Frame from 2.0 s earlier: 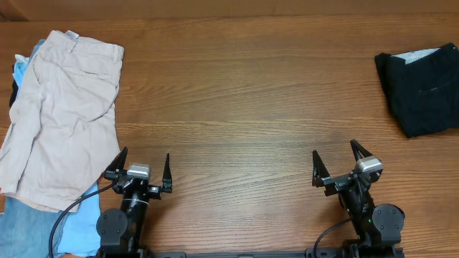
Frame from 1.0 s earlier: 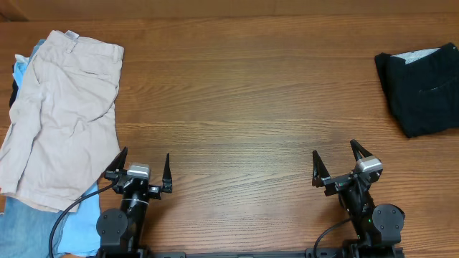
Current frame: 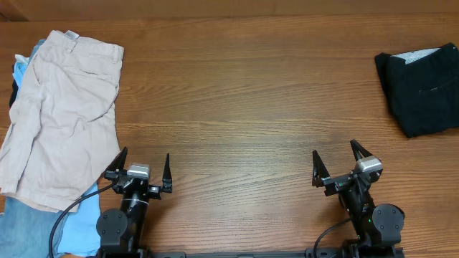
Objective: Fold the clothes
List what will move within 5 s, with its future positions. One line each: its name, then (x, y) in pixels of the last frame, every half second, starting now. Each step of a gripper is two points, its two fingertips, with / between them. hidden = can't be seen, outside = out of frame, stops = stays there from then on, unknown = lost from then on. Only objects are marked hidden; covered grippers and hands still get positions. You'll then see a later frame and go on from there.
beige shorts: (63, 122) (63, 122) (63, 122) (63, 122) (63, 122) (63, 122) (63, 122) (63, 122) (63, 122) (65, 120) (97, 112)
robot's left gripper: (128, 148)/(167, 154) (128, 148)/(167, 154) (135, 149)/(174, 158) (136, 123)/(174, 132) (143, 109)/(179, 115) (127, 101)/(162, 98) (77, 78)/(114, 72) (21, 110)/(53, 98) (38, 121)/(44, 119) (56, 99)/(56, 99) (208, 65)/(208, 65)
robot's right gripper: (315, 151)/(351, 141) (315, 151)/(351, 141) (314, 150)/(352, 136) (309, 139)/(345, 121) (293, 98)/(320, 91) (260, 103)/(287, 89) (252, 104)/(280, 93) (252, 104)/(280, 93) (253, 104)/(281, 93) (253, 102)/(281, 90) (273, 87)/(302, 82)

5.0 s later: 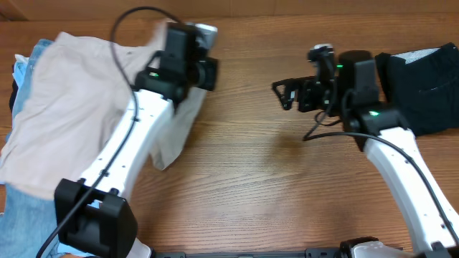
beige shorts: (97, 112) (177, 112) (191, 114) (196, 115) (196, 115) (196, 115) (196, 115) (201, 115) (213, 119) (213, 119) (213, 112)
robot's left gripper: (208, 65)/(208, 65) (290, 94)/(291, 95) (219, 63)/(251, 72) (149, 69)/(181, 68) stops
robot's right gripper: (273, 87)/(302, 82) (310, 77)/(342, 79) (322, 77)/(352, 81) (263, 137)/(283, 136) (240, 155)/(261, 153) (256, 147)/(271, 148) (241, 153)/(254, 151) (293, 142)/(293, 142) (317, 136)/(335, 143) (271, 128)/(272, 128) (278, 103)/(278, 103)

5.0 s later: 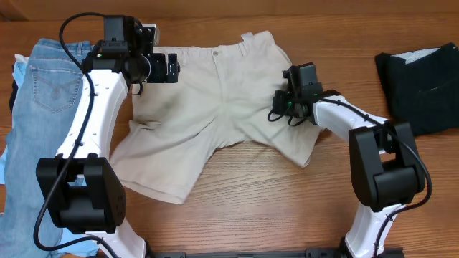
beige shorts: (213, 112) (221, 108) (221, 108) (215, 110) (212, 112) (211, 111) (209, 109) (211, 107) (219, 107) (227, 106) (246, 107)
robot's left gripper: (147, 69)/(179, 69) (139, 57)/(173, 59) (145, 72)/(172, 75) (153, 82)/(154, 82) (140, 70)/(141, 70) (164, 83)/(165, 83) (172, 68)/(173, 68) (149, 65)/(149, 65) (145, 71)/(146, 71) (149, 108)/(150, 107) (180, 142)/(184, 141)
robot's right gripper: (278, 103)/(278, 103) (294, 68)/(324, 73) (249, 87)/(281, 83) (227, 124)/(254, 120) (246, 119)/(254, 119) (278, 88)/(284, 89) (280, 90)/(304, 94) (230, 154)/(251, 150) (239, 159)/(239, 159) (281, 106)/(281, 106) (305, 91)/(310, 91)

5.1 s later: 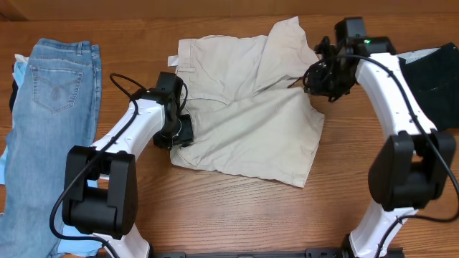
beige shorts: (248, 107) (248, 107) (246, 107) (243, 107) (241, 106) (244, 106) (240, 118) (228, 109) (222, 106) stops
robot's left gripper: (175, 143)/(188, 140) (168, 131)/(195, 129) (158, 154)/(184, 155) (153, 157)/(180, 155) (168, 154)/(168, 154) (164, 146)/(164, 146) (156, 131)/(157, 131) (158, 86)/(159, 86) (141, 93)/(173, 86) (172, 109)/(179, 108) (178, 94)/(178, 94)
robot's right gripper: (305, 91)/(314, 91) (303, 108)/(320, 110) (289, 167)/(308, 170) (284, 177)/(309, 183) (296, 181)/(296, 181) (335, 159)/(336, 159) (338, 114)/(338, 114) (302, 64)/(302, 64) (281, 63)/(311, 64) (277, 68)/(278, 68) (231, 91)/(231, 91)

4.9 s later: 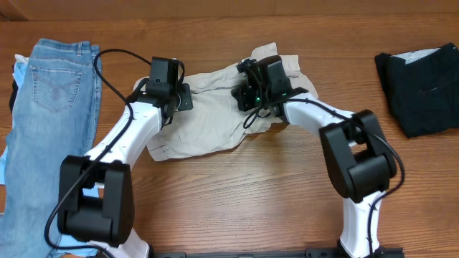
beige shorts: (222, 106) (214, 99) (219, 98) (219, 98) (219, 98) (223, 99) (214, 94) (228, 95) (213, 107) (194, 109) (203, 107)
robot's left gripper: (179, 96)/(179, 96) (138, 44)/(157, 38) (155, 105)/(178, 102) (128, 105)/(158, 98) (142, 108)/(167, 101) (183, 100)/(185, 99) (155, 88)/(156, 87) (209, 74)/(212, 74) (168, 96)/(171, 96) (134, 95)/(136, 95) (137, 93)/(139, 93)
robot's right gripper: (233, 92)/(233, 92) (219, 37)/(222, 36) (272, 54)/(272, 54) (270, 75)/(270, 75) (271, 79)/(271, 79) (271, 80)/(271, 80) (266, 86)/(266, 86) (265, 86)/(265, 86) (277, 101)/(277, 101) (265, 94)/(265, 94) (255, 102)/(255, 102)

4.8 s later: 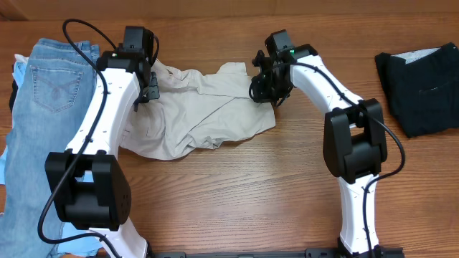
beige shorts: (194, 109) (217, 103) (221, 105) (222, 106) (222, 106) (220, 106) (216, 106) (232, 84) (280, 46) (343, 33) (411, 25)
robot's left gripper: (134, 96)/(136, 96) (197, 81)/(199, 81) (213, 92)/(244, 93) (188, 28)/(226, 24) (123, 37)/(158, 26) (125, 40)/(160, 30) (125, 42)/(161, 33) (127, 43)/(162, 34) (127, 49)/(163, 39) stops
robot's right gripper: (256, 100)/(256, 100) (254, 102)/(254, 102) (255, 101)/(256, 101) (275, 65)/(284, 66) (223, 97)/(248, 90) (266, 86)/(287, 86) (251, 96)/(271, 95) (252, 89)/(252, 89) (299, 26)/(300, 26) (345, 6)/(346, 7) outside

